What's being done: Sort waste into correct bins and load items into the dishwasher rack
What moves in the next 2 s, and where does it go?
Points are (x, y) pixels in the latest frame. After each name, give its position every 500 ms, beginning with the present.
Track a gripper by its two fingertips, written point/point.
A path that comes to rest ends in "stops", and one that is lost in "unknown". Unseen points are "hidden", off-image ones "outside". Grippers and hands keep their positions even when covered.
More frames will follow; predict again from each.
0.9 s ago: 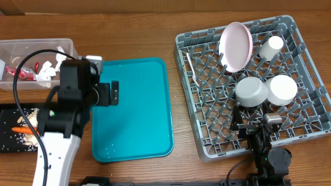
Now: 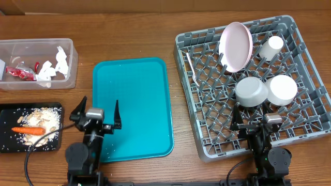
robot's left gripper: (86, 97)/(116, 101) (78, 104)/(109, 105) (82, 109)/(111, 109) stops

